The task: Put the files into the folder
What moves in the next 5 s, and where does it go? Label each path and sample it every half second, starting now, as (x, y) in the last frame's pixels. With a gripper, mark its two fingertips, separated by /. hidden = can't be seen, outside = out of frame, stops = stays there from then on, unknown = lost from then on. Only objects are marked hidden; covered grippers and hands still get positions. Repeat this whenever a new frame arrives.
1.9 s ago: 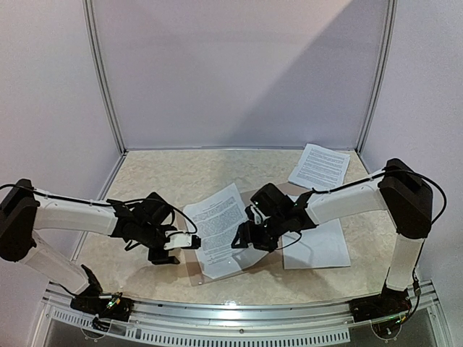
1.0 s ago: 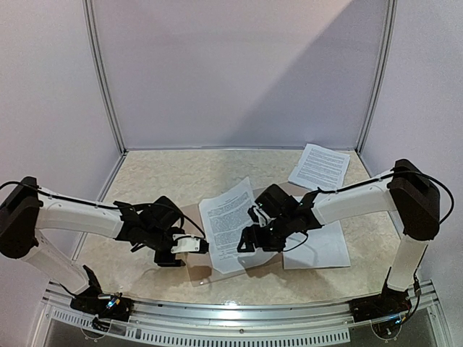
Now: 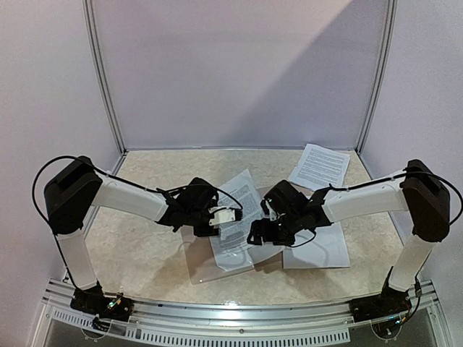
fully printed paper sheet: (243, 223) (241, 225) (238, 227) (233, 225) (226, 227) (218, 231) (221, 232) (222, 233) stops
robot's left gripper: (216, 212)/(218, 230) (217, 210)/(218, 228) (206, 195)/(207, 219) (177, 234)/(177, 253) (184, 233)/(185, 252) (185, 233)/(186, 251) (182, 236)/(183, 254) (190, 253)/(188, 272) (193, 252)/(192, 271) (193, 252)/(192, 271) (188, 250)/(186, 269)
robot's right gripper: (249, 240)/(270, 242) (260, 238)/(273, 241) (264, 244)/(264, 244) (260, 243)/(260, 243) (251, 247)/(251, 247) (240, 251)/(240, 251) (249, 251)/(254, 252) (252, 254)/(253, 254) (252, 258)/(252, 258) (251, 259)/(251, 259) (245, 253)/(256, 255)

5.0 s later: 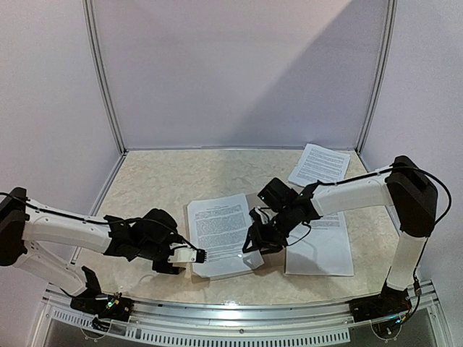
partly printed paper sheet: (318, 237) (318, 237) (318, 237) (318, 237) (318, 237) (318, 237) (319, 236) (320, 233) (316, 232) (317, 230) (321, 227)
robot's left gripper: (186, 249)/(184, 269) (175, 228)/(175, 246) (183, 215)/(184, 232) (184, 211)/(186, 228) (177, 209)/(180, 226) (184, 183)/(187, 202) (294, 188)/(292, 209) (301, 206)/(296, 225) stops
robot's right gripper: (244, 250)/(256, 252) (243, 200)/(257, 200) (241, 208)/(246, 209) (238, 212)/(238, 212) (231, 205)/(240, 208) (293, 175)/(310, 178) (340, 222)/(355, 232) (340, 218)/(351, 230) (336, 219)/(341, 231) (333, 212)/(336, 224) (328, 214)/(329, 217)

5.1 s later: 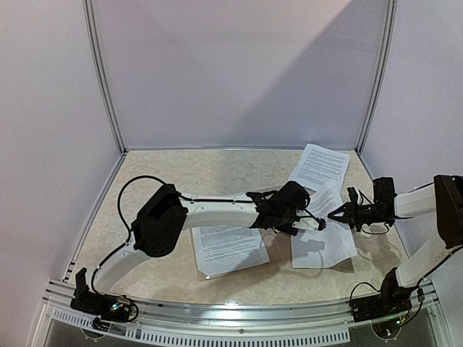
partly printed paper sheet: (322, 226) (328, 200) (281, 149) (236, 125) (237, 126) (234, 131) (237, 162) (253, 199) (252, 209) (243, 217) (239, 224)
robot's left gripper: (300, 206)/(295, 224) (294, 189)/(290, 213) (205, 127)/(211, 149) (191, 131)/(186, 156) (201, 127)/(201, 127) (200, 128)/(200, 128) (172, 181)/(181, 204) (182, 238)/(184, 261) (196, 235)/(197, 258) stops
robot's right gripper: (329, 216)/(329, 217) (336, 189)/(336, 189) (285, 147)/(285, 147) (258, 120)/(258, 120) (257, 123)/(257, 123) (252, 143)/(252, 143) (253, 166)/(253, 166) (262, 202)/(262, 202) (260, 212)/(260, 212) (253, 220)/(253, 220) (245, 226)/(245, 227)

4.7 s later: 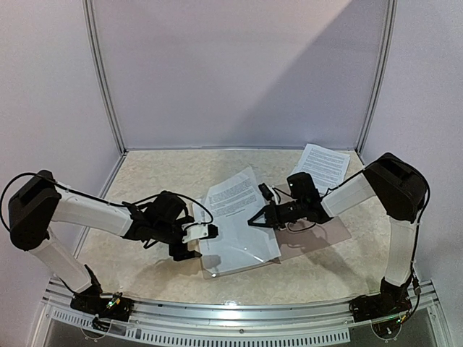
partly printed paper sheet: (239, 222) (238, 226) (237, 229) (235, 229) (231, 227) (234, 228) (233, 231) (234, 231) (235, 232) (237, 233) (239, 234)
robot's left gripper: (199, 233)/(200, 256) (199, 233)/(200, 256) (198, 235)/(199, 258) (196, 236)/(197, 254) (196, 232)/(197, 251) (194, 233)/(195, 252) (195, 250)/(192, 271) (207, 255)/(203, 276) (208, 255)/(205, 276) (208, 255)/(205, 276) (190, 249)/(186, 269)
robot's right gripper: (249, 223)/(249, 223) (245, 228)/(246, 228) (249, 233)/(253, 235) (250, 238)/(250, 238) (240, 237)/(241, 237) (244, 233)/(252, 236) (256, 243)/(263, 245) (266, 255)/(266, 255) (266, 259)/(266, 259) (269, 261)/(273, 262) (270, 242)/(283, 243)

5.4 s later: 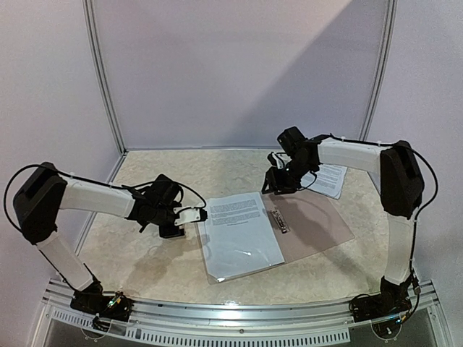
robot's left gripper: (182, 217)/(183, 233) (188, 207)/(191, 222) (191, 204)/(194, 218) (190, 194)/(195, 206) (197, 209)/(203, 212) (200, 215)/(207, 216) (204, 211)/(208, 211) (207, 210)/(207, 210) (201, 217)/(201, 217) (201, 217)/(201, 217) (205, 222)/(205, 222)
robot's right gripper: (263, 192)/(275, 193) (254, 196)/(260, 197) (252, 200)/(252, 201) (250, 200)/(250, 200) (250, 200)/(250, 200) (250, 200)/(251, 200) (250, 200)/(250, 200) (250, 199)/(251, 200) (258, 191)/(269, 191) (269, 218)/(281, 215) (273, 220)/(287, 215)

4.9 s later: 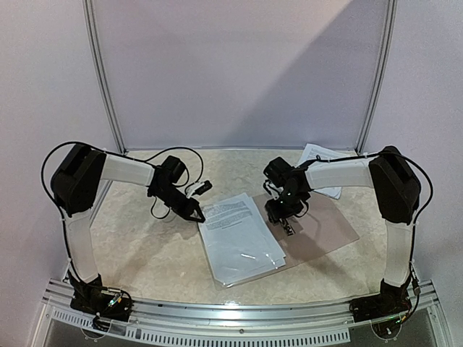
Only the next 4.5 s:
robot's left gripper: (204, 221)/(204, 221) (206, 223)/(206, 223) (208, 223)/(208, 223) (212, 227)/(212, 227) (209, 219)/(209, 219) (202, 210)/(207, 219) (194, 187)/(202, 199) (211, 194)/(214, 199) (204, 204)/(207, 209) (204, 190)/(209, 198)
robot's right gripper: (272, 219)/(285, 214) (278, 222)/(289, 218) (280, 218)/(287, 216) (279, 216)/(285, 214) (279, 213)/(285, 212) (277, 214)/(285, 212) (272, 207)/(284, 204) (265, 228)/(270, 227) (266, 230)/(270, 229) (253, 212)/(259, 211)

